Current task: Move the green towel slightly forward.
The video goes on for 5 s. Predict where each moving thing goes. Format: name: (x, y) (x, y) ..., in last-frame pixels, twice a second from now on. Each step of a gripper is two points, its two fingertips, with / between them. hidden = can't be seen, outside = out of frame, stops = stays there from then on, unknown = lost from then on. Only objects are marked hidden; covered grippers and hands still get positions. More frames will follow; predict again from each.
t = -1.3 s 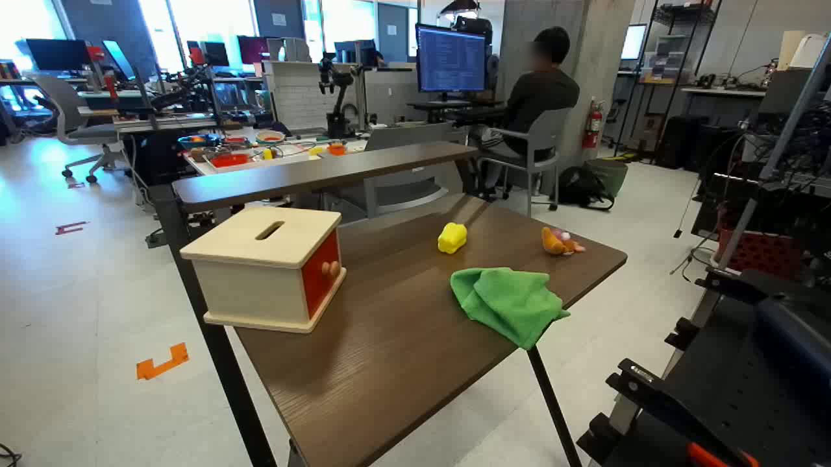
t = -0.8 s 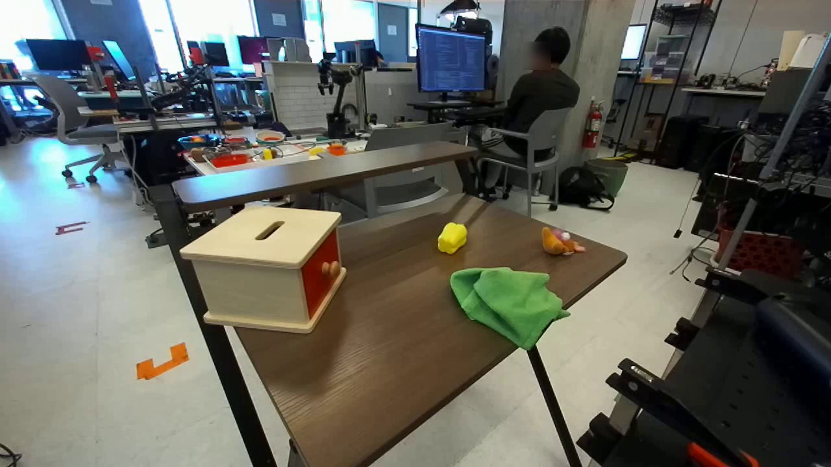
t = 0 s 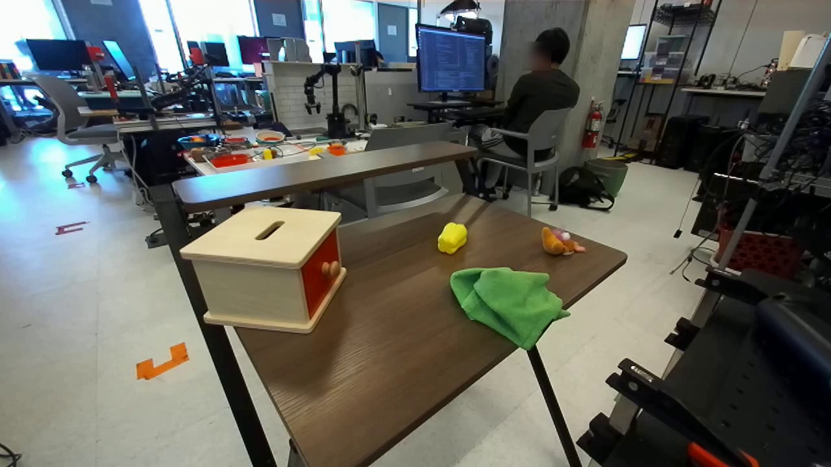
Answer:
green towel: (508, 304) (508, 304) (508, 304) (508, 304) (508, 304) (508, 304) (505, 302) (502, 297) (500, 284) (503, 279) (507, 274)
gripper: outside (644, 107)/(572, 108) (673, 175)/(588, 183) (681, 234)/(597, 244) (640, 280)/(566, 290) (585, 311)/(519, 318) (537, 319)/(507, 322) (521, 318)/(517, 319) (524, 286)/(520, 286) (526, 210)/(521, 210) (537, 233)/(533, 232)

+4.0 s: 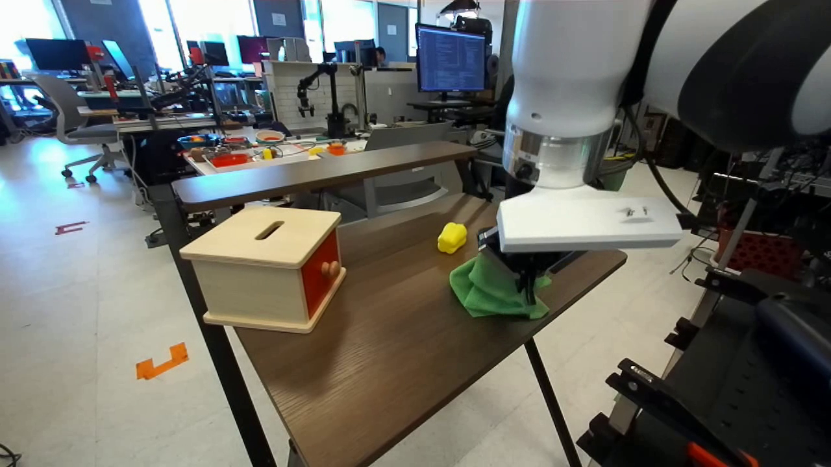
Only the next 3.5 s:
green towel: (500, 284) (503, 279) (507, 274) (500, 269) (480, 267) stops
gripper: (524, 286)/(520, 286) (526, 210)/(521, 210) (537, 233)/(533, 232) (501, 246)/(498, 245) (460, 244)/(457, 244) (458, 263)/(439, 260) (477, 246)/(430, 241) (507, 222)/(450, 219)

